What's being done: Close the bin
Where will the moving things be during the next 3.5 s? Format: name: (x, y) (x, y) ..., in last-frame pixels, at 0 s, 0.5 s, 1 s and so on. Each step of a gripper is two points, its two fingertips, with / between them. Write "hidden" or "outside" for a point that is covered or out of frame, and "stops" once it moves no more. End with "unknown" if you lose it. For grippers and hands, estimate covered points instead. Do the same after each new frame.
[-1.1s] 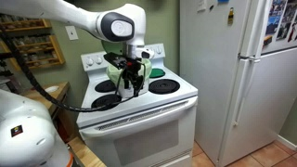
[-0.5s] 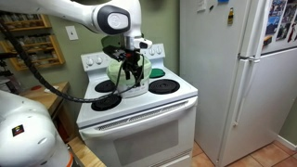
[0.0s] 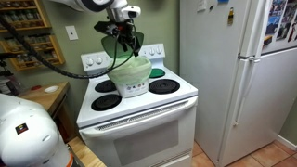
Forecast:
green bin lid: (123, 45) (123, 45) (123, 45) (123, 45) (123, 46) (125, 50) (128, 62) (129, 65)
black robot gripper: (136, 57)/(138, 52) (132, 48)/(134, 44) (121, 37)/(123, 32) (122, 38)/(125, 34) (124, 40)/(127, 36) (126, 40)/(128, 36) (128, 39)/(130, 34) (129, 43)/(131, 38)

